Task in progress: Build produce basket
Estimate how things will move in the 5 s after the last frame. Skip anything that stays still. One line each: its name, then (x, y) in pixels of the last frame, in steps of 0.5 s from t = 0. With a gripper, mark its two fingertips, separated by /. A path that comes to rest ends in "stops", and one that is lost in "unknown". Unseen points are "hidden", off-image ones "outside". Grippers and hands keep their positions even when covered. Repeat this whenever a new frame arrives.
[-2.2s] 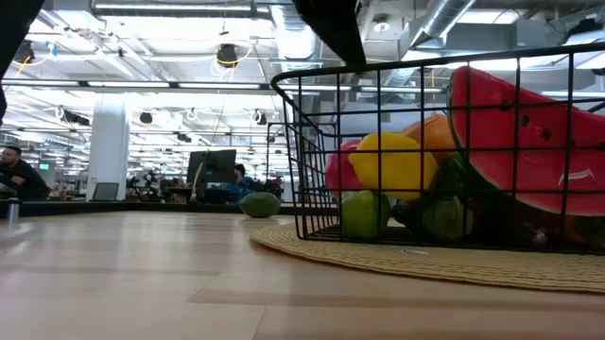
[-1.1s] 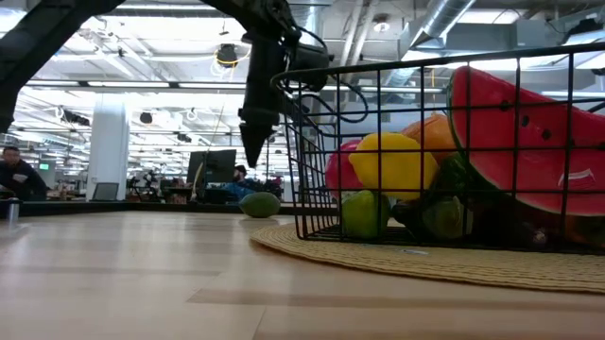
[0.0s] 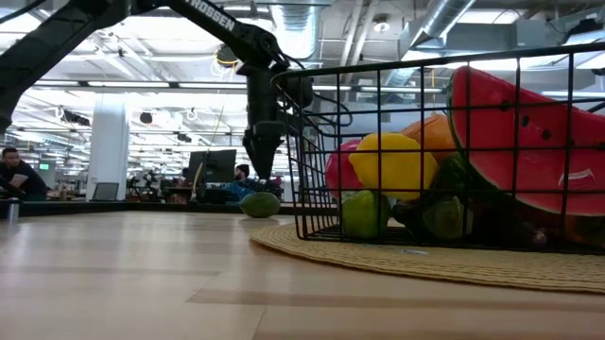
dark green avocado: (260, 205) (260, 205) (261, 205) (254, 203) (275, 159) (303, 104) (329, 91) (355, 79) (371, 82) (352, 149) (342, 170)
robot's left gripper: (260, 179)/(265, 178) (257, 191)/(261, 194) (260, 200)/(264, 203) (263, 200)/(265, 202) (245, 189)/(245, 191) (302, 104)/(302, 105) (330, 13)/(329, 7) outside (373, 78)/(374, 68) (369, 93)/(371, 78) (368, 98)/(371, 85)

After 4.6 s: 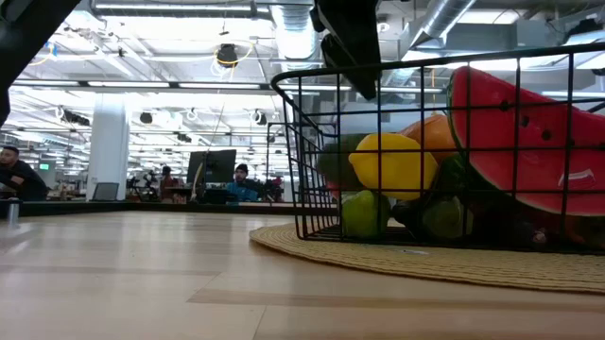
dark green avocado: (348, 162) (340, 172) stops
robot's left gripper: (370, 94)/(372, 77) (362, 100)/(363, 89) (307, 83)/(301, 70) (266, 5)/outside outside outside outside (122, 4)/outside (125, 6)/outside (143, 29)/(136, 1) (142, 34)/(141, 1)

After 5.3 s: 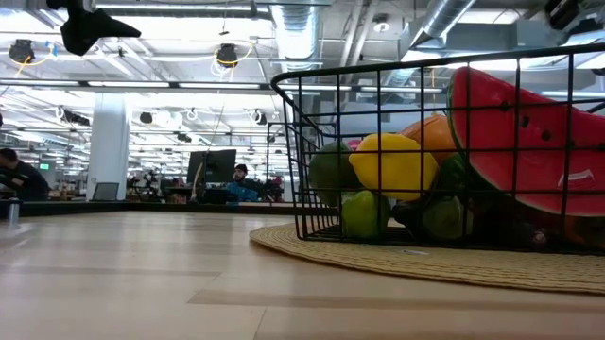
robot's left gripper: (142, 35)/(142, 3) (143, 29)/(142, 11) (136, 41)/(135, 36) (138, 7)/(133, 1) (138, 27)/(134, 23) (139, 46)/(135, 42) (147, 46)/(144, 44) (146, 59)/(143, 56) (154, 83)/(150, 81) stops
robot's right gripper: outside outside outside outside outside outside (486, 28)/(482, 32) (471, 49)/(469, 53) (472, 50)/(470, 54) (469, 66)/(466, 70) (469, 89)/(466, 92)

